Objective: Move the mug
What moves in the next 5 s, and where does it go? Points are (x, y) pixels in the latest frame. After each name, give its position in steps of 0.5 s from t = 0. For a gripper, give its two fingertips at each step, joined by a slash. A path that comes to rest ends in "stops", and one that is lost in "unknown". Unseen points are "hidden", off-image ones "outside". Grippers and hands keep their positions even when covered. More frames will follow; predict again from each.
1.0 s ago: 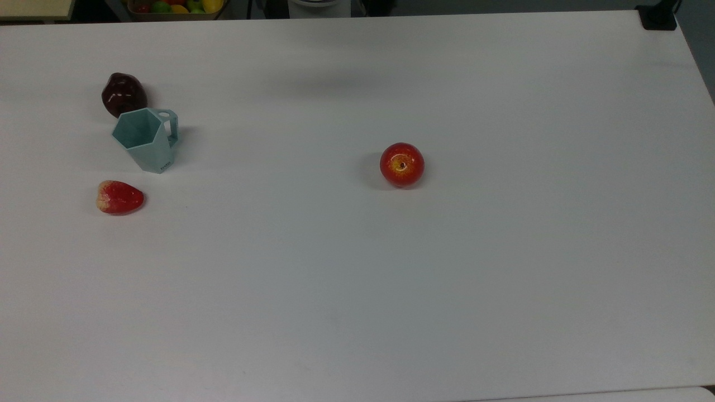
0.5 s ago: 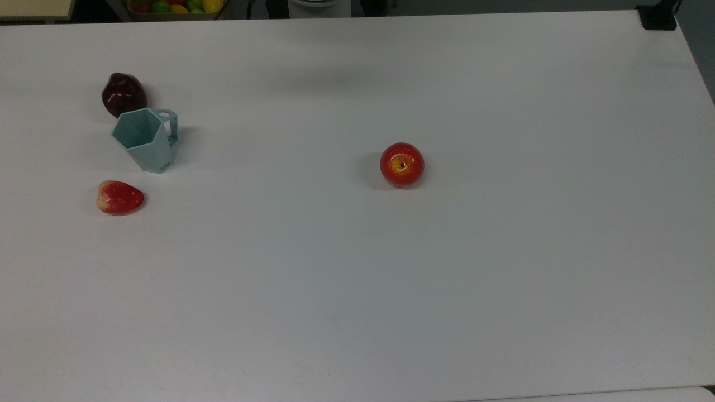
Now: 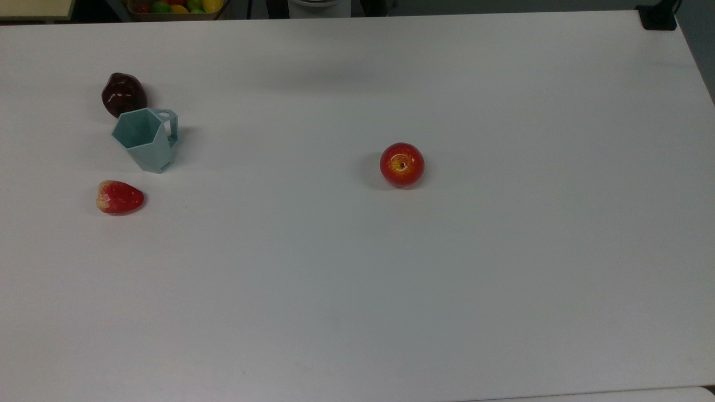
gripper: outside outside (168, 22)/(204, 48) (152, 68)/(182, 94) (155, 85)/(191, 110) (157, 106)/(188, 128) (158, 109)/(183, 132) (165, 118)/(185, 139) (170, 126)/(184, 141) (172, 129)/(181, 139) (172, 131)/(179, 138)

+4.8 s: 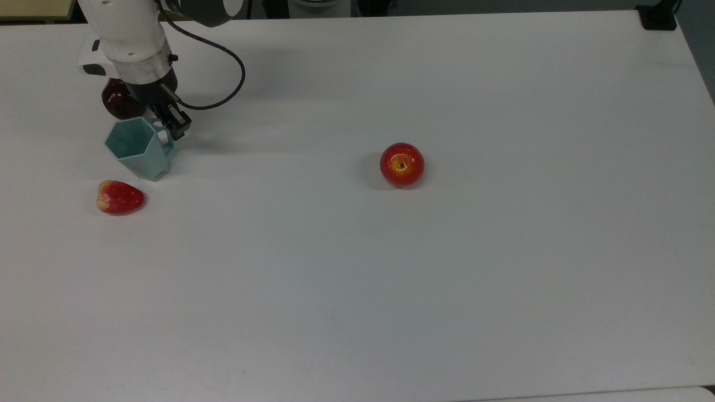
teal hexagonal mug: (140, 148) (139, 148) (134, 149) (148, 151) (174, 132) (230, 122) (262, 115) (284, 114) (302, 114) stops
gripper: (172, 131)/(179, 138) (172, 131)/(179, 138) (167, 131)/(174, 138) (173, 132)/(181, 139) (199, 113)/(209, 119) (247, 95)/(258, 100) (272, 90)/(284, 92) (289, 89)/(301, 91) (302, 90)/(313, 91) (291, 81)/(326, 85) (263, 41)/(315, 47)

